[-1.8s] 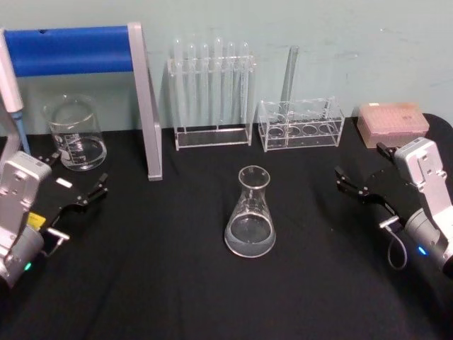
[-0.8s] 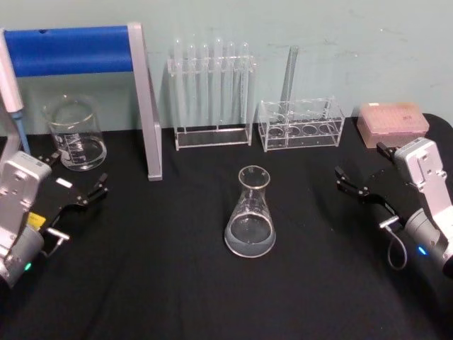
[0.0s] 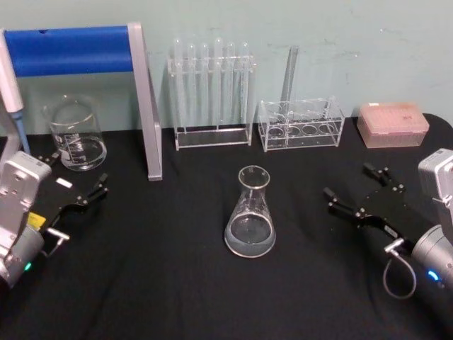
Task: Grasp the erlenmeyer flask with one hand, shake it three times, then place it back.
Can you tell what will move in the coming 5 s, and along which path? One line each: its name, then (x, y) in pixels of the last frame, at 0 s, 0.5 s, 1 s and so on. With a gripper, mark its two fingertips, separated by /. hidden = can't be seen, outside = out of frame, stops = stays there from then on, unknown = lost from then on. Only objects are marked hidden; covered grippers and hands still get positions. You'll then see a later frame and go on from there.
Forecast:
glass erlenmeyer flask: (251, 215) (251, 215) (251, 215) (251, 215) (251, 215) (251, 215) (251, 214) (253, 212) (255, 202) (256, 187) (241, 197)
robot's right gripper: (328, 192)/(365, 168) (290, 210)/(323, 183) (263, 211)/(294, 182) (243, 203)/(274, 174) (233, 197)/(264, 170) (233, 196)/(265, 169) (238, 191)/(259, 173) (242, 188)/(256, 176) (244, 174)/(259, 161) (246, 161)/(261, 148) (237, 167)/(252, 153)

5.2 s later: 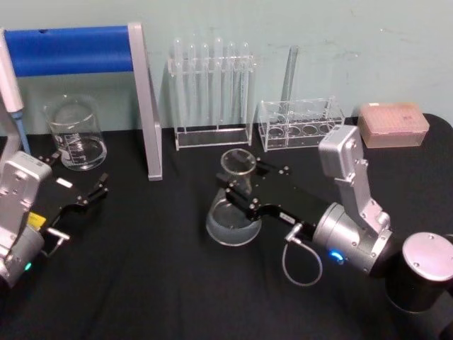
glass erlenmeyer flask: (234, 200) (201, 226) (210, 212) (267, 171) (308, 154) (290, 162) (234, 184) (205, 211) (213, 202) (259, 175) (298, 156)
robot's right gripper: (221, 176)/(236, 161) (184, 202)/(198, 184) (197, 187)/(211, 170) (259, 142)/(275, 130) (301, 127)/(319, 117) (281, 132)/(298, 121) (219, 159)/(234, 145) (188, 186)/(203, 169) (195, 180)/(210, 164) (252, 144)/(268, 132) (297, 125)/(315, 116)

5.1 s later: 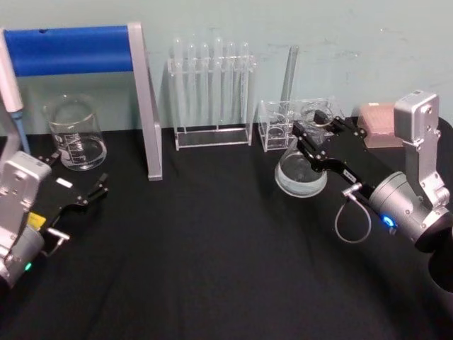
glass erlenmeyer flask: (305, 153) (280, 165) (234, 189) (230, 188) (237, 181) (251, 171) (289, 155) (304, 154) (273, 170) (226, 193) (213, 204)
robot's right gripper: (300, 125)/(318, 115) (270, 136)/(287, 125) (217, 165)/(233, 150) (192, 185)/(206, 167) (197, 177)/(211, 159) (241, 143)/(257, 129) (287, 127)/(305, 116) (307, 122)/(325, 113) (265, 139)/(281, 127) (211, 168)/(226, 153) (194, 182)/(208, 165)

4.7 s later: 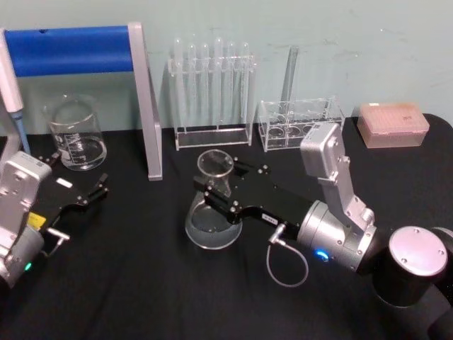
glass erlenmeyer flask: (214, 203) (212, 205) (216, 205) (216, 213) (216, 220) (217, 225) (217, 227) (217, 229) stops
robot's right gripper: (199, 178)/(213, 162) (197, 180)/(212, 163) (202, 181)/(216, 165) (202, 190)/(216, 175) (202, 196)/(216, 182) (202, 200)/(216, 186) (203, 203)/(216, 189) (203, 204)/(216, 190) (199, 208)/(220, 186) (195, 213)/(225, 182) (206, 220)/(235, 188)

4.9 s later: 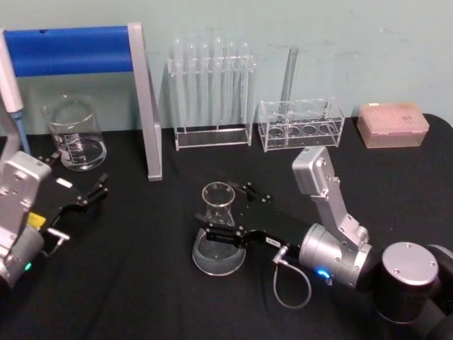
robot's right gripper: (201, 218)/(231, 186) (225, 230)/(252, 195) (263, 212)/(292, 180) (305, 159)/(343, 143) (308, 158)/(348, 145) stops

